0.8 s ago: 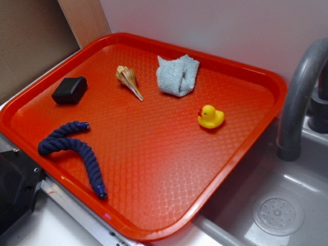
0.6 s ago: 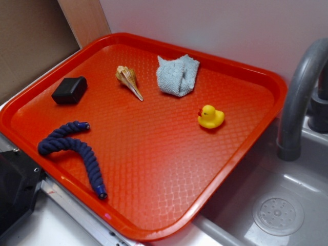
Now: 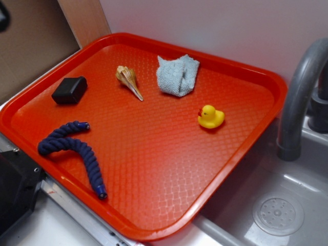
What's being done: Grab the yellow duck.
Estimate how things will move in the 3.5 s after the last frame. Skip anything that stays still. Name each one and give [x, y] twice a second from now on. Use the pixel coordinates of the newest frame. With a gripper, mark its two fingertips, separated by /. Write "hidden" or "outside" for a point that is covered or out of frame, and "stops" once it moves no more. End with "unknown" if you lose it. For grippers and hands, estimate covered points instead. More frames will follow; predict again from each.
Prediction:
yellow rubber duck: [211, 117] [211, 117] [211, 117] [211, 117] [210, 115] [207, 111] [200, 115] [163, 86]
robot's right gripper: outside/[10, 20] [122, 42]/[128, 65] [187, 76]/[190, 101] [204, 100]/[205, 125] [219, 115]/[218, 142] [221, 118]/[222, 139] [212, 119]/[213, 141] [159, 61]/[168, 79]

